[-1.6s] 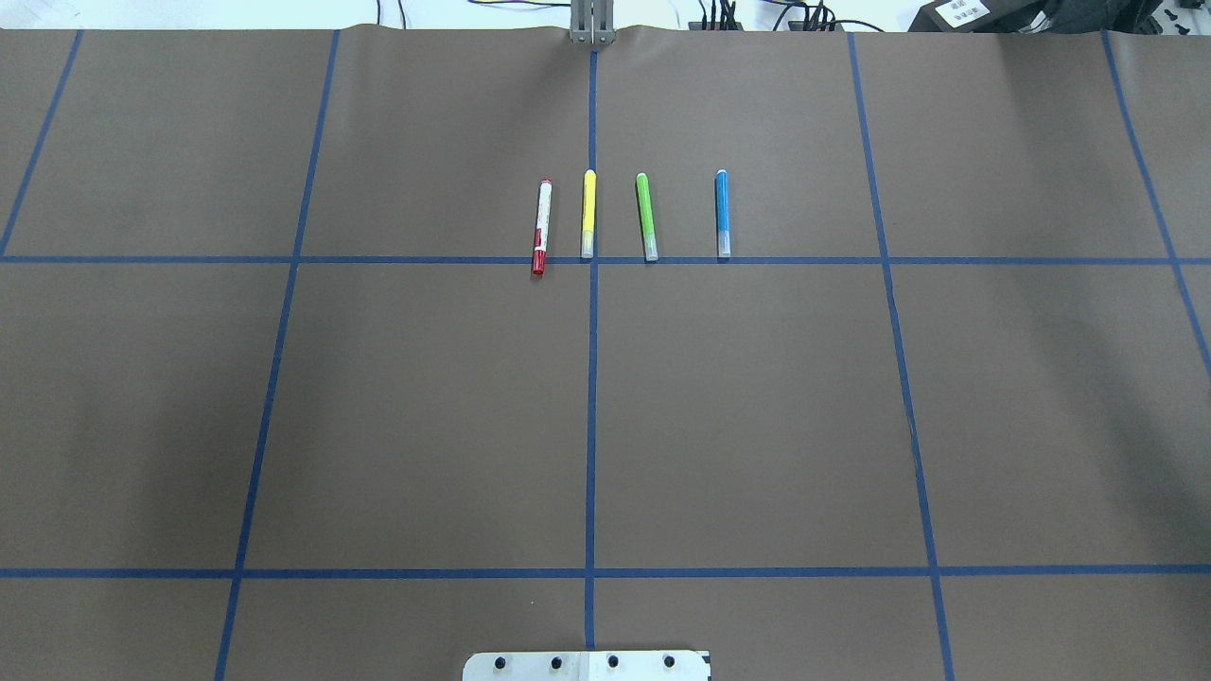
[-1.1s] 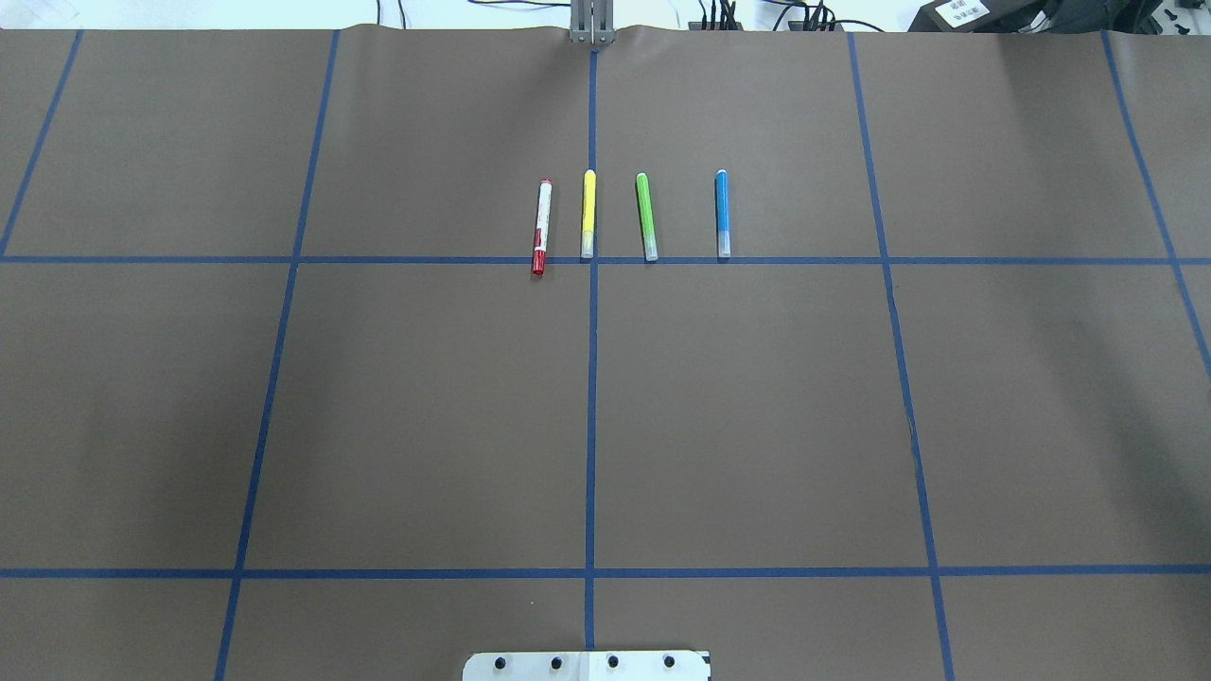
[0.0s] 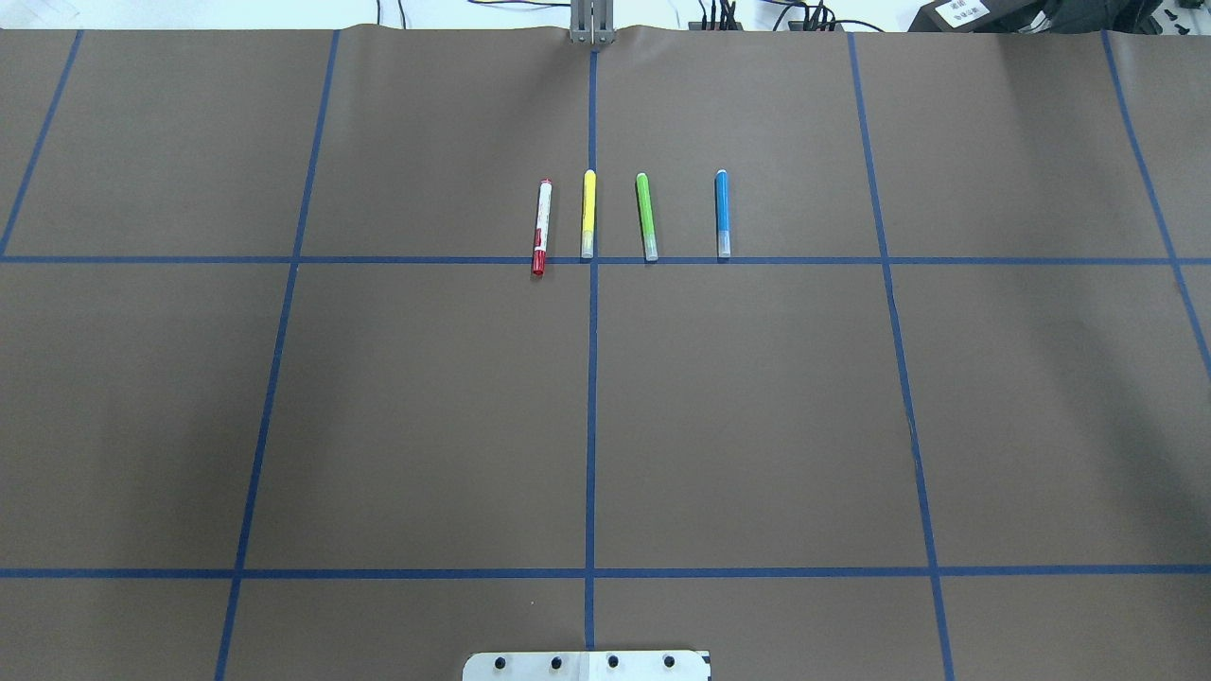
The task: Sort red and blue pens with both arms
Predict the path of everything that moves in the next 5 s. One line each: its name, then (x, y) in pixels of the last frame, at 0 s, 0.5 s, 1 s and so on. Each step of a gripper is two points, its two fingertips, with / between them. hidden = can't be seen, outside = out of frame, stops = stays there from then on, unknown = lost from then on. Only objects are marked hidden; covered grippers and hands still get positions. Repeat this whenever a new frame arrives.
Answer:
robot's left gripper: outside outside outside outside outside/(15, 218) (107, 200)/(177, 215) (285, 200)/(352, 211) (373, 204)/(438, 214) (439, 202)/(502, 208) (479, 198)/(536, 205) (500, 191)/(554, 200)
robot's right gripper: outside outside outside outside outside (1209, 263)/outside (1198, 263)/outside (1180, 258)/outside (1169, 261)/outside (1168, 265)/outside (1164, 272)/outside

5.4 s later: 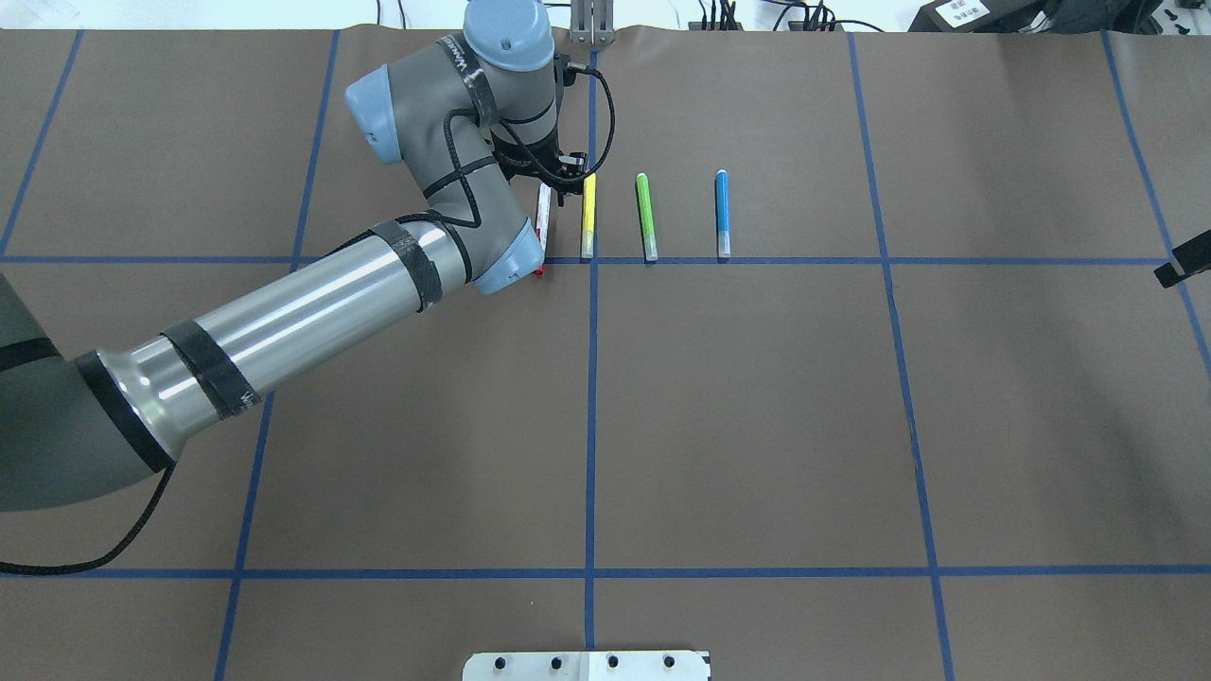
red and white pen: (541, 227) (541, 227) (541, 227) (541, 227) (541, 227) (542, 226) (547, 214) (520, 219) (436, 225) (325, 234) (121, 290)
robot's left gripper: (509, 192)/(559, 200) (517, 199)/(561, 204) (521, 205)/(562, 210) (523, 214)/(561, 217) (527, 219)/(557, 222) (534, 221)/(548, 223) (544, 211)/(555, 212) (525, 209)/(536, 209) (443, 212)/(455, 210) (324, 226)/(336, 224) (125, 271)/(138, 268)
robot's right gripper: (1159, 280)/outside (1155, 292)/outside (1154, 298)/outside (1153, 301)/outside (1153, 302)/outside (1153, 303)/outside (1153, 302)/outside (1134, 283)/(1199, 270) (1051, 253)/(1117, 245) (961, 221)/(1030, 219) (919, 215)/(990, 213)

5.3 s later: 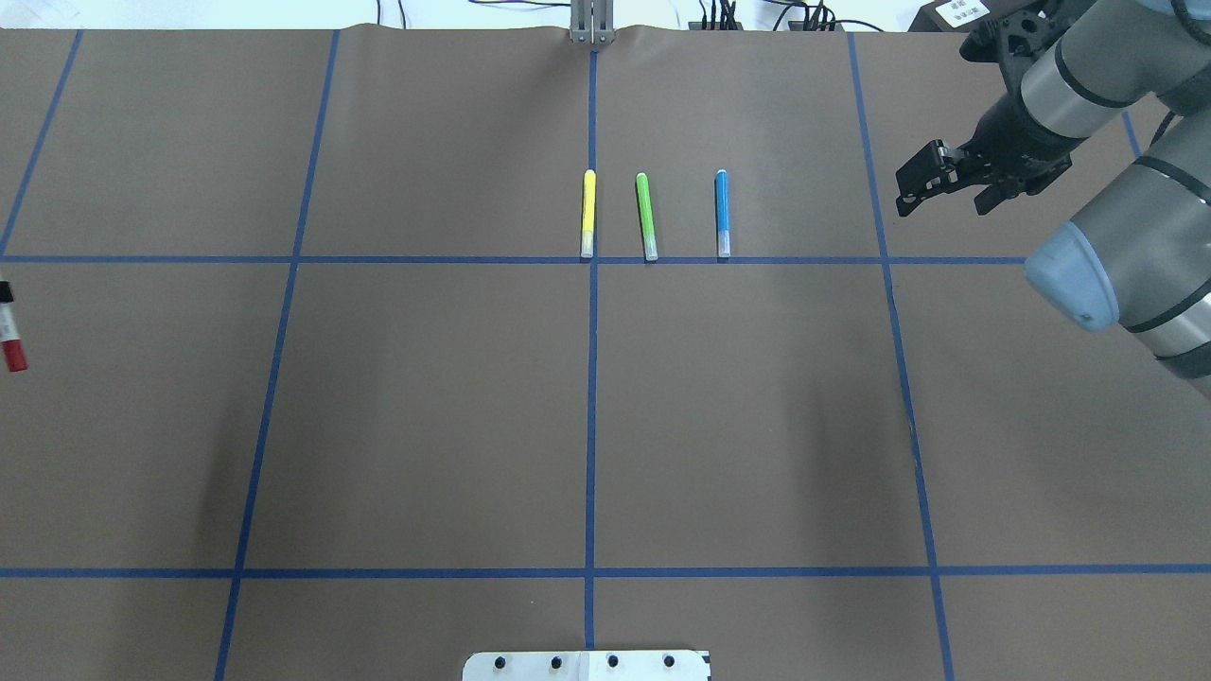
robot's left gripper: outside/(13, 290) outside outside outside outside outside outside outside outside outside outside
robot's right gripper: (901, 212)/(972, 211) (888, 215)/(959, 213) (888, 217)/(959, 215) (888, 218)/(959, 215) (890, 219)/(961, 216) (891, 219)/(962, 216) (888, 217)/(959, 216) (880, 214)/(951, 216) (877, 212)/(948, 214) stops

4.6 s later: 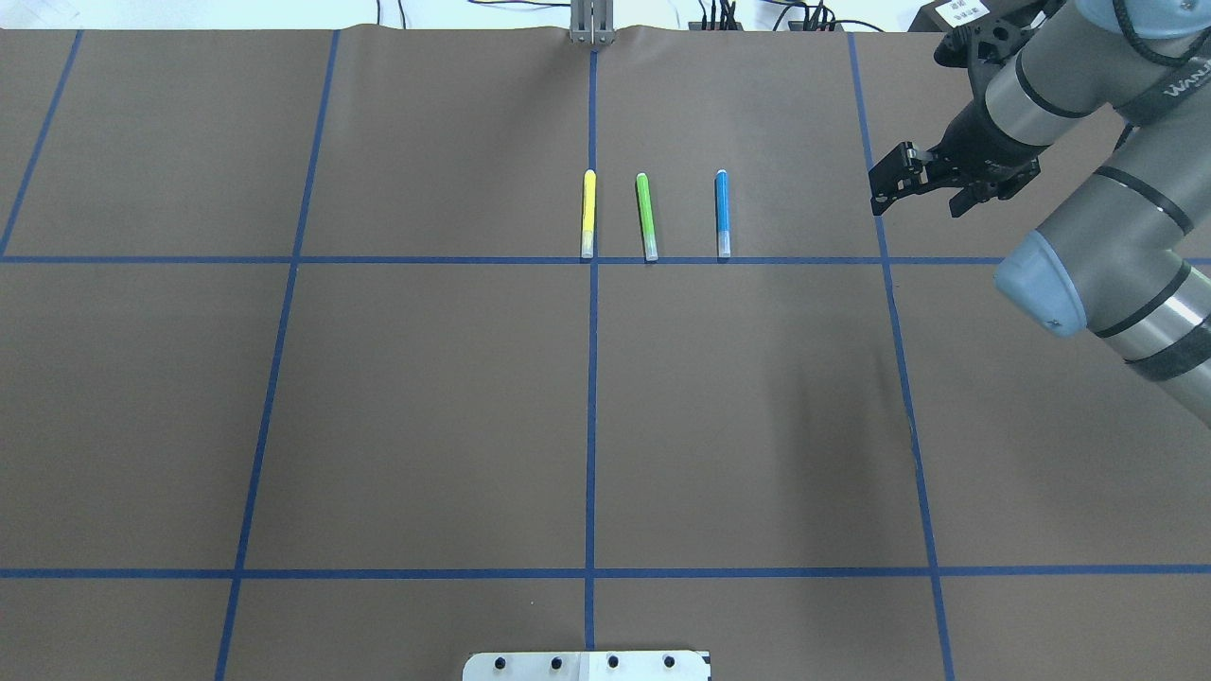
blue pen: (723, 214) (723, 214) (723, 214) (723, 214) (723, 214) (723, 214) (723, 214) (723, 214) (724, 214) (726, 205) (800, 155)
robot's right gripper: (874, 211)/(946, 213) (868, 215)/(939, 217) (863, 221)/(934, 223) (822, 202)/(893, 205) (750, 157)/(814, 166) (706, 167)/(764, 175) (707, 194)/(754, 199) (711, 206)/(744, 208) (717, 209)/(736, 210) (720, 205)/(732, 205) (790, 151)/(801, 153)

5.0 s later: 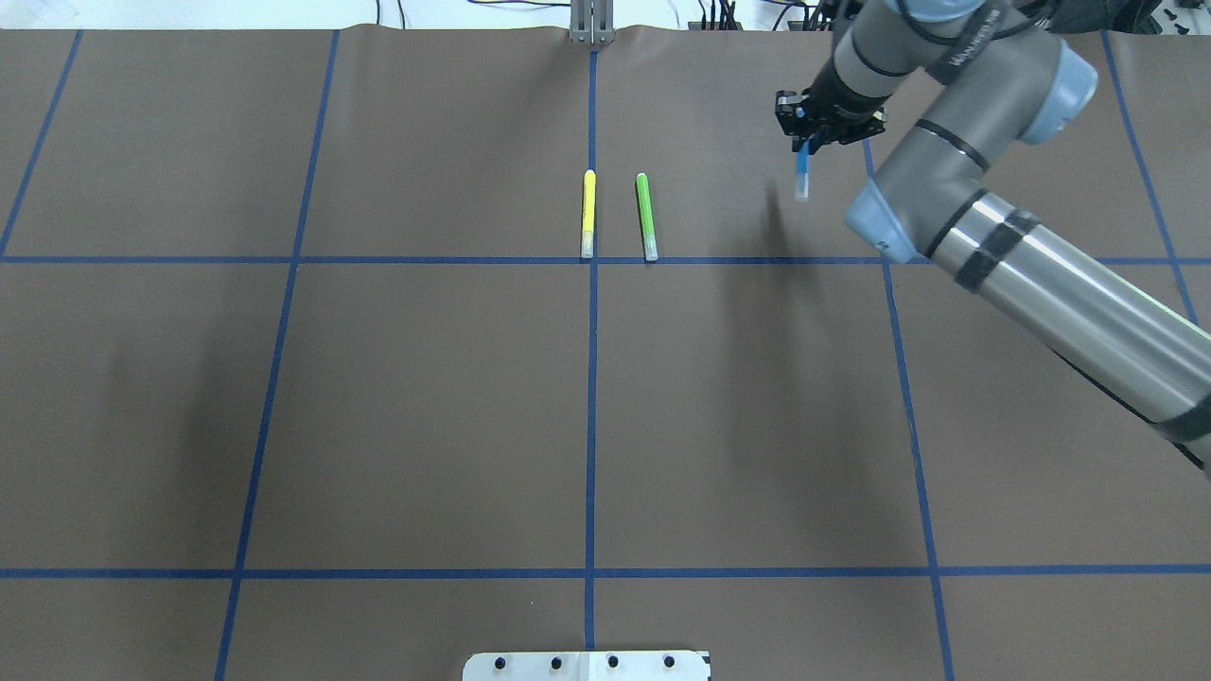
blue pen: (802, 153) (966, 153) hidden hidden hidden hidden hidden hidden hidden hidden hidden
robot's left gripper: outside outside/(14, 135) (60, 171)/(117, 166) (75, 171)/(133, 165) (81, 166)/(139, 159) stops
robot's right gripper: (793, 150)/(805, 152) (952, 143)/(964, 146) (1161, 213)/(1174, 217) outside outside outside outside outside outside outside outside

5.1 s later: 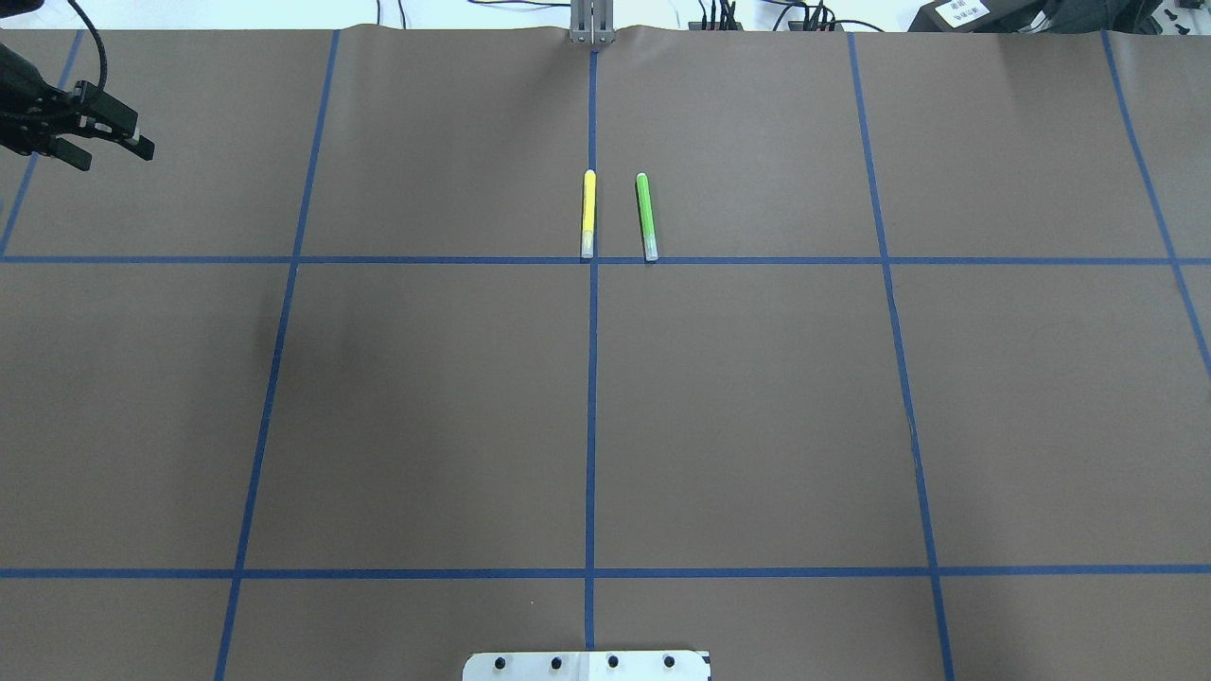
robot's left gripper: (90, 163)/(149, 154) (92, 162)/(152, 152) (94, 162)/(153, 152) (95, 161)/(154, 151) (95, 162)/(155, 151) (101, 167)/(160, 155) (99, 165)/(159, 155) (75, 164)/(135, 158) (8, 157)/(73, 162) outside outside

